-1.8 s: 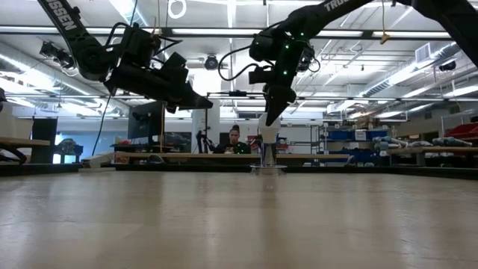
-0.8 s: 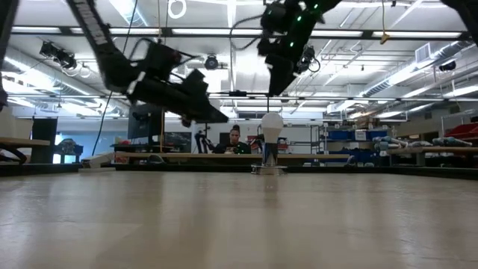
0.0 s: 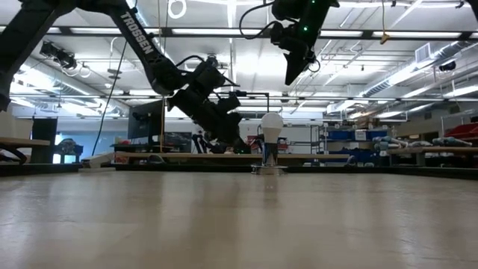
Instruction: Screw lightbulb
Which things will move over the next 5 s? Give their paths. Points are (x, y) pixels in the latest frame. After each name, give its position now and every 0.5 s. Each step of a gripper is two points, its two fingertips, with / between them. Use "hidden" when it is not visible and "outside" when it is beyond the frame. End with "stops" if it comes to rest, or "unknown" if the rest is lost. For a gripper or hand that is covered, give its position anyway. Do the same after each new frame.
white lightbulb: (272, 128) (272, 128) (273, 128) (270, 128) (264, 128) (258, 127) (253, 125) (247, 123) (245, 121) (250, 122) (251, 125)
chrome lamp socket with base: (269, 160) (269, 160) (271, 160) (268, 160) (262, 160) (257, 160) (252, 159) (247, 159) (245, 159) (250, 159) (251, 160)
robot's left gripper: (246, 148)/(246, 148) (234, 158)/(234, 158) (235, 156)/(235, 156) (235, 154)/(235, 154) (236, 153)/(236, 153) (235, 154)/(235, 154) (229, 161)/(229, 161) (227, 151)/(227, 151) (231, 154)/(231, 154) (233, 156)/(233, 156) (237, 155)/(237, 155)
robot's right gripper: (286, 84)/(287, 84) (277, 111)/(277, 111) (280, 107)/(281, 107) (283, 150)/(283, 150) (271, 164)/(272, 165) (271, 162)/(271, 162) (267, 168)/(267, 168) (261, 172)/(261, 172) (259, 172)/(259, 173) (261, 162)/(261, 162) (261, 150)/(261, 151)

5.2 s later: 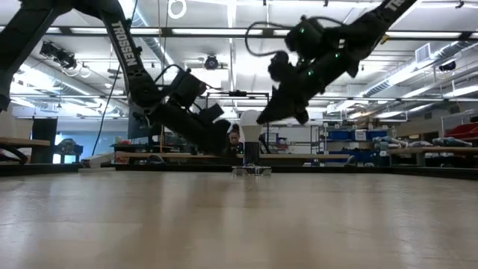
robot's left gripper: (236, 156)/(236, 156) (241, 169)/(241, 169) stops
robot's right gripper: (259, 124)/(259, 124) (260, 83)/(262, 85) (248, 101)/(262, 107) (251, 121)/(265, 124) (259, 121)/(260, 120) (246, 102)/(264, 107) (250, 111)/(268, 115) (256, 111)/(261, 113) (255, 94)/(260, 97) (252, 104)/(267, 108) (251, 114)/(267, 118)

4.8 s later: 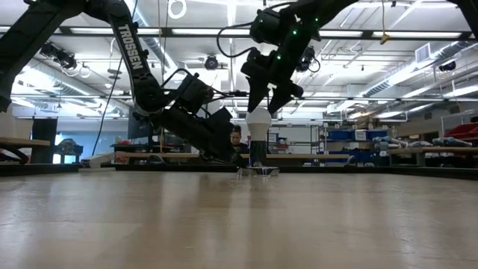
robot's right gripper: (249, 111)/(266, 115) (253, 116)/(265, 120) (260, 117)/(259, 116) (255, 108)/(260, 106) (262, 111)/(270, 111) (272, 89)/(279, 90) (276, 92)/(287, 99) (271, 87)/(280, 100) (264, 100)/(278, 108) (247, 113)/(265, 117) (247, 117)/(260, 119)

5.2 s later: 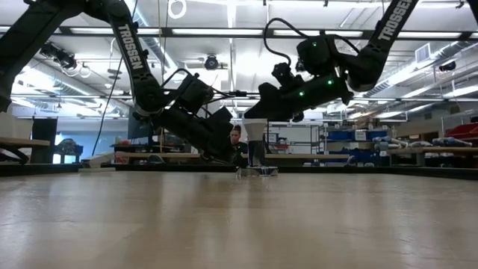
robot's right gripper: (245, 116)/(256, 119) (251, 117)/(258, 123) (248, 104)/(261, 113) (251, 109)/(268, 115) (250, 108)/(269, 115) (246, 107)/(264, 111) (248, 112)/(266, 116) (254, 122)/(261, 124) (257, 100)/(267, 109) (259, 78)/(270, 86) (253, 108)/(263, 112)

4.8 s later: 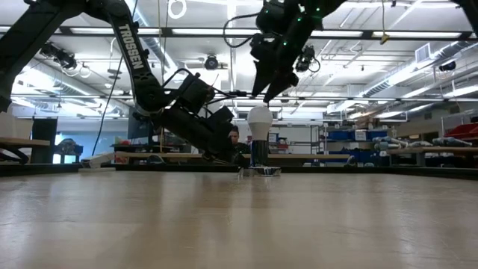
robot's right gripper: (254, 95)/(265, 101) (256, 114)/(265, 118) (266, 115)/(263, 114) (251, 96)/(263, 101) (252, 109)/(266, 117) (260, 113)/(257, 113) (252, 98)/(260, 101) (252, 107)/(266, 115) (251, 114)/(264, 121) (262, 116)/(260, 118) (258, 100)/(261, 102)

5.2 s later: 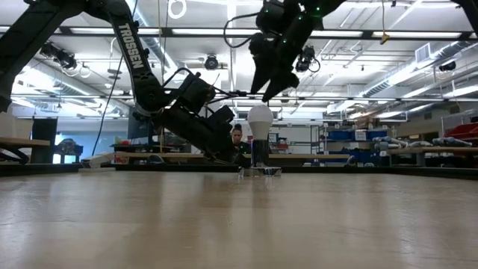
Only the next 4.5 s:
robot's right gripper: (252, 93)/(263, 101) (255, 115)/(266, 119) (262, 116)/(260, 115) (260, 99)/(260, 99) (247, 92)/(257, 96) (249, 93)/(262, 97) (250, 107)/(265, 110) (255, 119)/(266, 120) (266, 120)/(262, 118) (254, 112)/(259, 112)

